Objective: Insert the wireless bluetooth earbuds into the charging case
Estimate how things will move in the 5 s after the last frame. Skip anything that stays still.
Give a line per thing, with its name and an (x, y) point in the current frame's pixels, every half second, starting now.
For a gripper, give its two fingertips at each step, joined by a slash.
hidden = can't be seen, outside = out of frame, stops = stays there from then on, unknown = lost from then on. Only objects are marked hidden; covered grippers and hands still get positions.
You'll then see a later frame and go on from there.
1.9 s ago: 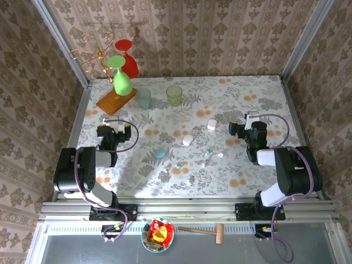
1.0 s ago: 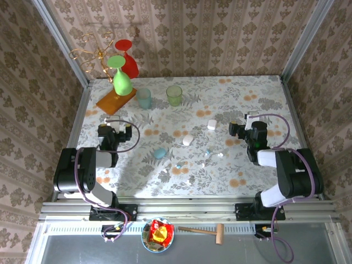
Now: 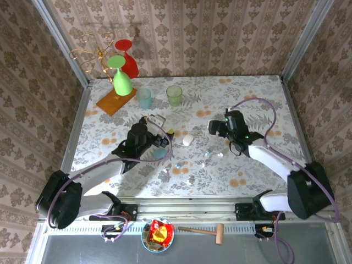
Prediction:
white square charging case: (212, 124) hidden hidden hidden (202, 118) (186, 128) (183, 129) (182, 128) (183, 126) (184, 123) (183, 119)
robot's left gripper: (153, 119)/(170, 129) (151, 123)/(169, 133) (150, 125)/(168, 134) (150, 126)/(168, 135) (142, 119)/(158, 120) (161, 124)/(170, 125) (175, 127)/(179, 126) (179, 127)/(182, 126) (181, 126)/(182, 126) (178, 119)/(178, 120) (178, 117)/(178, 119)
robot's right gripper: (214, 124)/(233, 126) (205, 123)/(221, 125) (207, 125)/(218, 126) (208, 125)/(215, 125) (201, 124)/(208, 121) (188, 133)/(192, 127) (184, 134)/(187, 127) (184, 133)/(187, 125) (183, 130)/(187, 122) (186, 130)/(193, 117) (186, 123)/(187, 117)

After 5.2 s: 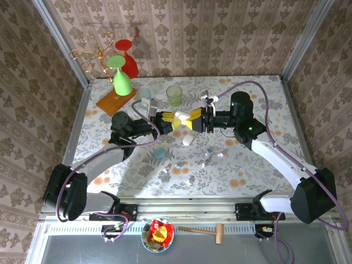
white square charging case: (182, 117) (182, 119) (182, 123) (180, 126) (180, 127) (179, 128) (178, 125) (176, 123) (174, 122) (172, 120) (168, 120)
robot's left gripper: (180, 119)/(180, 121) (179, 118)/(180, 124) (178, 121)/(179, 127) (180, 125)/(180, 128) (180, 127)/(180, 130) (180, 128)/(180, 131) (179, 130)/(179, 133) (175, 125)/(176, 129) (173, 124)/(174, 127) (171, 122)/(172, 126) (167, 122)/(169, 126)
robot's right gripper: (185, 122)/(186, 118) (186, 122)/(186, 121) (186, 126)/(187, 124) (184, 128)/(185, 127) (183, 128)/(186, 120) (185, 124)/(188, 116) (187, 119)/(193, 110) (211, 116)/(224, 114) (208, 147)/(219, 149) (199, 158)/(208, 160) (192, 159)/(201, 159)

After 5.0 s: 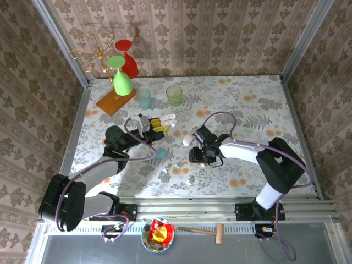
white square charging case: (168, 120) (168, 120) (168, 121) (167, 122) (166, 123) (166, 124) (165, 125) stops
robot's left gripper: (167, 122)/(169, 126) (167, 122)/(168, 126) (167, 123)/(168, 127) (166, 124)/(167, 128) (165, 125)/(166, 129) (165, 125)/(166, 129) (163, 127)/(165, 131) stops
robot's right gripper: (192, 159)/(201, 159) (192, 158)/(200, 158) (197, 163)/(205, 165) (197, 158)/(203, 160) (192, 156)/(199, 157) (188, 165)/(196, 164) (193, 159)/(202, 159) (198, 164)/(205, 166) (199, 166)/(203, 167) (198, 160)/(202, 160) (202, 152)/(206, 151)

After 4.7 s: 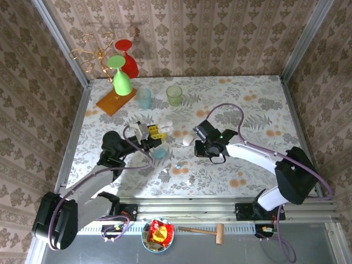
white earbud: hidden hidden hidden hidden hidden (208, 168) (207, 169) (206, 168) (210, 168) (213, 168) (216, 166)
robot's right gripper: (198, 152)/(202, 152) (205, 150)/(208, 150) (209, 162)/(216, 164) (203, 164)/(211, 168) (209, 163)/(217, 164) (208, 164)/(214, 165) (205, 165)/(211, 166) (204, 163)/(210, 164) (207, 165)/(211, 166) (216, 164)/(220, 164) (217, 161)/(223, 162)

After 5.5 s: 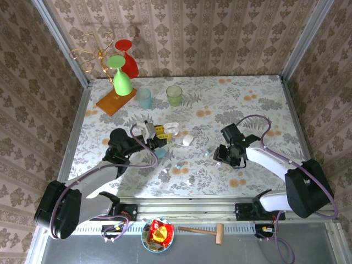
white earbud: (218, 164) hidden (212, 162) (208, 155) (204, 149) (200, 142) (198, 142) (197, 143) stops
blue earbud: (208, 152) (208, 152) (208, 152) (206, 146) (205, 141) (203, 135) hidden hidden hidden hidden hidden
robot's right gripper: (216, 158)/(224, 161) (210, 161)/(216, 164) (210, 157)/(217, 159) (213, 160)/(219, 161) (210, 162)/(215, 162) (207, 147)/(214, 148) (197, 141)/(203, 141) (196, 140)/(200, 140) (192, 141)/(198, 141) (189, 137)/(196, 136) (191, 143)/(198, 143)

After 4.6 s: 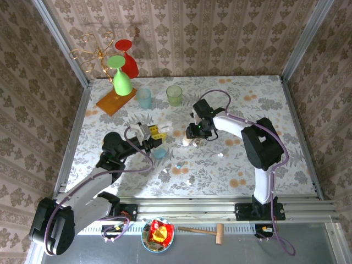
white square charging case: (166, 127) (166, 128) (166, 129) (166, 129) (166, 129) (167, 129) (170, 128) (173, 127) (176, 125) stops
white earbud: (195, 144) (196, 145) (198, 145) (200, 147) (201, 148) (201, 150) hidden hidden hidden hidden hidden
robot's left gripper: (164, 129)/(166, 133) (164, 130)/(166, 134) (164, 131)/(166, 134) (165, 131)/(167, 135) (165, 131)/(167, 135) (165, 131)/(167, 134) (166, 130)/(168, 133) (172, 130)/(173, 133) (176, 126)/(178, 129) stops
robot's right gripper: (189, 137)/(196, 137) (191, 143)/(198, 143) (193, 138)/(198, 138) (196, 141)/(201, 141) (198, 146)/(204, 147) (200, 147)/(204, 148) (202, 141)/(206, 141) (200, 126)/(204, 126) (191, 121)/(195, 120) (183, 121)/(186, 119) (182, 121)/(185, 119)

